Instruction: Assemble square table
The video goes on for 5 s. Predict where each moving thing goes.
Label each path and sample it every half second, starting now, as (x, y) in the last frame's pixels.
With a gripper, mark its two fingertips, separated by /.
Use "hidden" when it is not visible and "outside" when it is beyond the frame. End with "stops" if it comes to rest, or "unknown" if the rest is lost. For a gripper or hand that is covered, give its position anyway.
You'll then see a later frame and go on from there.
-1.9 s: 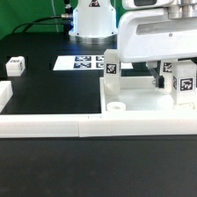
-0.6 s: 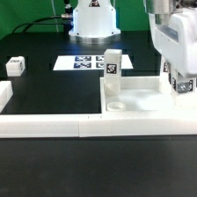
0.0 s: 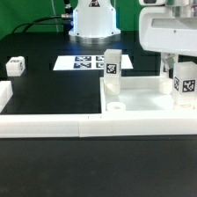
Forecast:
white table leg: (185, 85) (185, 85) (185, 85) (184, 84) (183, 83) (183, 83) (183, 83) (183, 83) (181, 80) (181, 80) (180, 79)
white square tabletop: (148, 97) (148, 97) (148, 97) (148, 96) (148, 95) (148, 95) (148, 95) (148, 95) (145, 94) stops
white table leg: (112, 71) (112, 71) (112, 71) (112, 71) (112, 71) (112, 71) (112, 71) (112, 71) (108, 70) (107, 70) (106, 70)
white table leg: (168, 70) (168, 70) (168, 70) (168, 70) (167, 70) (167, 70) (167, 70) (167, 70) (163, 68) (161, 68) (160, 67)
gripper: (176, 80)/outside (165, 82)/outside (178, 82)/(195, 82) (190, 85)/(190, 85) (186, 84)/(193, 84) (174, 81)/outside (171, 79)/outside (171, 78)/outside (187, 76)/(188, 76) (186, 76)/(186, 76) (156, 73)/(191, 70)

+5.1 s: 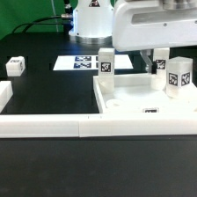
white table leg: (179, 79) (181, 80) (182, 81) (182, 83) (183, 85) stops
white square tabletop: (144, 94) (144, 94) (144, 94) (145, 95) (147, 97) (148, 97) stops
white table leg: (106, 70) (106, 70) (107, 70) (109, 70) (111, 71) (112, 71) stops
white table leg: (160, 67) (160, 67) (161, 68) (164, 69) (167, 70) stops
gripper: (159, 73)/outside (163, 77)/outside (173, 76)/(190, 75) (172, 81)/(188, 79) (178, 80)/(195, 80) (181, 79)/outside (195, 78)/outside outside (186, 79)/outside (166, 86)/outside (177, 86)/(195, 87)

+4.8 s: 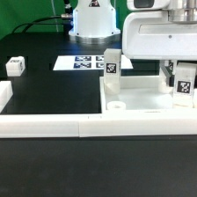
white table leg: (184, 86) (185, 86) (186, 87) (187, 87) (188, 87) (189, 87) (185, 87) (181, 87) stops
gripper: (174, 86)/outside (178, 85)/(193, 88) (183, 85)/(186, 90) (174, 87)/outside (174, 88)/outside (182, 88)/outside (177, 87)/(195, 89) (174, 84)/(182, 90) (174, 84)/outside (167, 87)/outside (156, 93)/(191, 87)

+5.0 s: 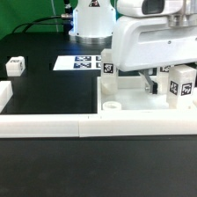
gripper: (156, 93)/(191, 87) (166, 91)/(182, 90) (174, 89)/(191, 91) (181, 88)/(192, 93) (188, 88)/(189, 95) (185, 88)/(184, 94) (189, 55)/(195, 65) (180, 38)/(190, 43) (179, 38)/(189, 43) (111, 23)/(128, 22) (69, 32)/(97, 30)

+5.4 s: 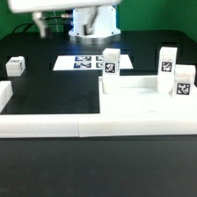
white table leg: (15, 66) (15, 66) (15, 66) (15, 66) (15, 66) (15, 66) (17, 66) (19, 66) (21, 65) stops
gripper: (54, 37)/(87, 34) (4, 57)/(35, 57) outside/(22, 63) outside/(27, 70) outside/(25, 67) outside/(26, 68) (1, 70)/(27, 69) (11, 69)/(16, 69) (14, 69)/(14, 69) (11, 68)/(25, 67) (7, 70)/(32, 69)

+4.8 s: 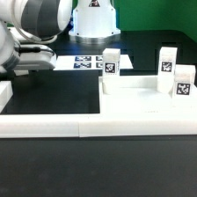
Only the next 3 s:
white table leg: (21, 65) (21, 65) (20, 66) (19, 66) (21, 57) (23, 41) (26, 29)
gripper: (7, 71)/(31, 70) (7, 69)/(32, 68) (10, 69)/(29, 68) (14, 68)/(25, 68) (14, 68)/(25, 68) (17, 43)/(29, 41) (21, 31)/(33, 29)

